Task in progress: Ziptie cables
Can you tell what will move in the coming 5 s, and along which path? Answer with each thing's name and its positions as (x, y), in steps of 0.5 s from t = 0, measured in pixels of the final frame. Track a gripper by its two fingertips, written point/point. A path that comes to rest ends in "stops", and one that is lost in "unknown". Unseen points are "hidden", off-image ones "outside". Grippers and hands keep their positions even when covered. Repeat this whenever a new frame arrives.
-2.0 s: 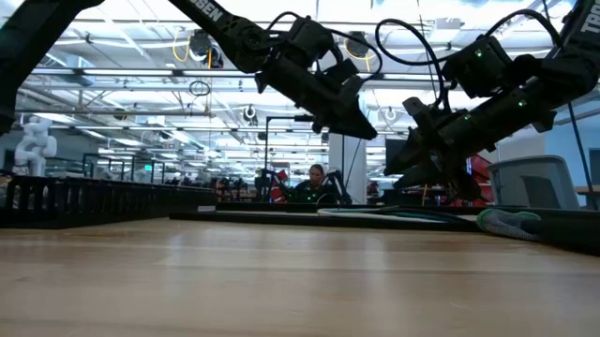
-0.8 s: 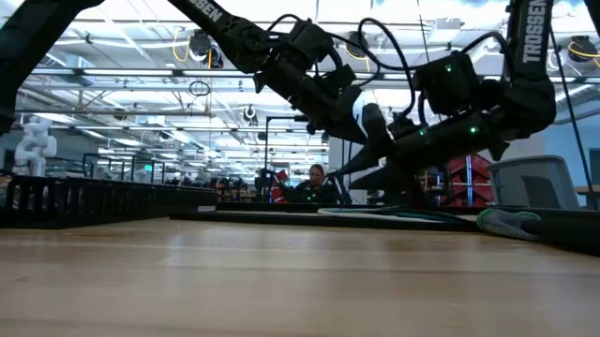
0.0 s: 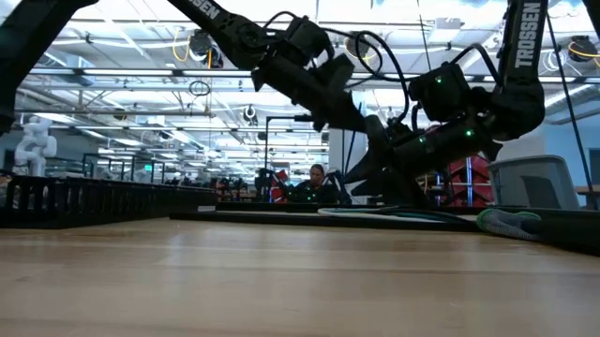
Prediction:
robot's left gripper: (374, 127)/(374, 127) (378, 115)/(378, 115) (379, 114)/(379, 114) (390, 83)/(390, 83) (377, 96)/(377, 96) (352, 123)/(357, 115) (350, 141)/(359, 131) (358, 144)/(365, 135) (358, 145)/(358, 145) (365, 138)/(365, 138) (366, 137)/(366, 137)
robot's right gripper: (343, 181)/(351, 192) (337, 164)/(343, 176) (342, 175)/(345, 179) (342, 177)/(342, 177) (342, 178)/(342, 178) (342, 179)/(342, 179) (342, 179)/(342, 179) (342, 179)/(342, 179) (342, 179)/(342, 179) (344, 185)/(345, 187) (328, 175)/(332, 181)

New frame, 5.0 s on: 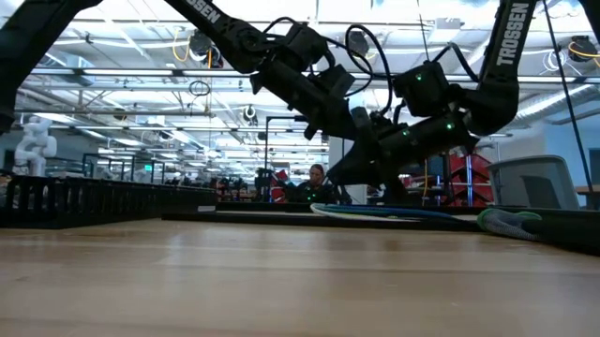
black zip tie: (345, 168) (344, 164) (343, 161) (343, 161) (342, 161) (342, 161) (342, 163) (342, 162) (341, 161) (342, 160) (339, 144)
multicolored cable bundle: (381, 213) (380, 212) (380, 212) (380, 212) (381, 212) (381, 212) (381, 212) (381, 211) (381, 211) (382, 210) (371, 200)
robot's left gripper: (366, 137)/(366, 137) (370, 130)/(370, 130) (375, 94)/(375, 94) (346, 111)/(346, 111) (339, 129)/(345, 120) (342, 152)/(350, 144) (352, 159)/(355, 156) (347, 144)/(348, 141) (351, 143)/(353, 141) (353, 138)/(353, 138) (346, 108)/(346, 108)

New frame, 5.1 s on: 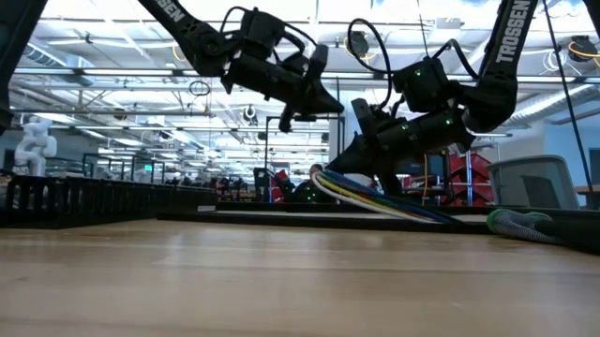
black zip tie: (338, 140) (329, 143) (329, 142) (327, 160) (327, 161) (328, 161) (330, 161) (334, 161) (335, 164) stops
multicolored cable bundle: (369, 198) (360, 195) (355, 196) (370, 214) (370, 214) (370, 214) (370, 214) (371, 214) (370, 214) (366, 214) (364, 215)
long black cover strip: (329, 225) (329, 225) (332, 225) (339, 227) (339, 227) (339, 227) (339, 227) (342, 225) (340, 224) stops
gray and green work glove: (551, 229) (551, 229) (555, 230) (571, 232) stops
robot's left gripper: (342, 103)/(342, 103) (320, 109)/(320, 109) (326, 102)/(326, 101) (328, 103)/(334, 91) (274, 98)/(278, 85) (262, 131)/(270, 115) (279, 125)/(290, 110) (302, 153)/(316, 136) (327, 158)/(341, 146) (315, 197)/(331, 191) (355, 212)/(370, 205)
robot's right gripper: (327, 176)/(327, 176) (328, 184)/(328, 184) (324, 180)/(324, 180) (324, 178)/(330, 190) (376, 138)/(382, 151) (420, 179)/(420, 182) (424, 220)/(423, 220) (411, 217)/(412, 217) (404, 214)/(406, 214) stops

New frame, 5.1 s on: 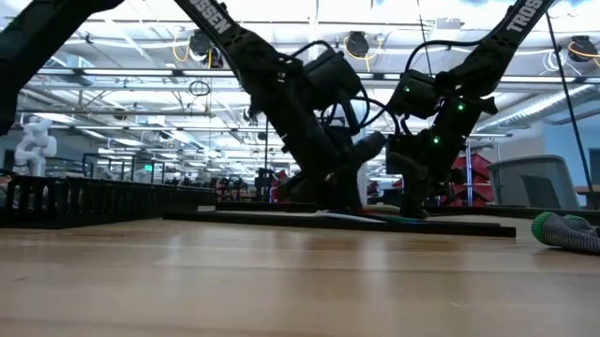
black zip tie: (336, 167) (341, 167) (349, 165) (356, 163) (364, 162) (366, 160) stops
multicolored cable bundle: (364, 215) (354, 215) (335, 214) (330, 213) (337, 213) stops
long black cover strip: (336, 224) (318, 225) (225, 221) (171, 218) stops
robot's left gripper: (354, 217)/(363, 214) (316, 230)/(316, 230) (280, 219)/(280, 219) (264, 216)/(264, 216) (264, 204)/(264, 204) (268, 189)/(268, 190) (277, 176)/(279, 178) (231, 109)/(244, 106) (168, 163)/(193, 162) (165, 185)/(190, 189) (165, 203)/(190, 208)
robot's right gripper: (404, 213)/(405, 213) (418, 216)/(419, 216) (433, 225)/(434, 224) (448, 230)/(449, 229) (449, 218)/(450, 218) (444, 214)/(447, 214) (440, 211)/(447, 209) (412, 147)/(428, 148) (405, 135)/(420, 139) stops

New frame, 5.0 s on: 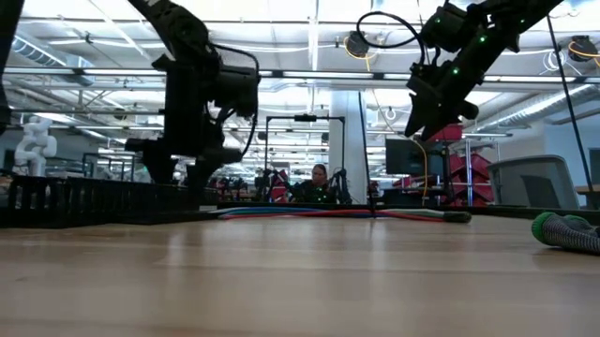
black slotted cable duct: (112, 200) (116, 201) (166, 153) (216, 104) (262, 78) (303, 86) (344, 93) (337, 126) (318, 136) (334, 126) (334, 137)
robot's left gripper: (165, 203)/(190, 208) (162, 215)/(177, 218) (196, 185)/(196, 185) (243, 75)/(243, 75) (301, 130)/(301, 130) (334, 167)/(334, 167) (340, 125)/(340, 125) (363, 121)/(363, 121) (326, 157)/(326, 157) (373, 103)/(373, 103) (327, 171)/(327, 171)
robot's right gripper: (406, 136)/(422, 140) (409, 138)/(424, 142) (408, 138)/(425, 142) (419, 144)/(436, 146) (439, 147)/(458, 148) (447, 144)/(464, 144) stops

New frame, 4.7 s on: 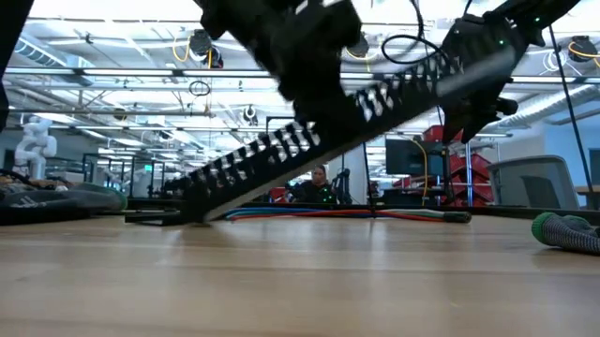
black slotted cable duct: (345, 124) (326, 146) (307, 167) (304, 206) stops
robot's left gripper: (363, 133)/(363, 133) (308, 181)/(308, 181) (313, 179)/(313, 178) (314, 178)/(314, 173) (327, 84)/(334, 78) (272, 136)/(279, 134) (272, 165)/(276, 163) (287, 156)/(292, 152) stops
robot's right gripper: (445, 143)/(463, 143) (445, 143)/(463, 143) (445, 143)/(463, 143) (445, 143)/(463, 143) (453, 151)/(463, 154) (441, 177)/(446, 175) (437, 219)/(457, 214) (439, 229)/(459, 225) (437, 234)/(447, 230) (442, 236)/(451, 233) (450, 236)/(455, 234)

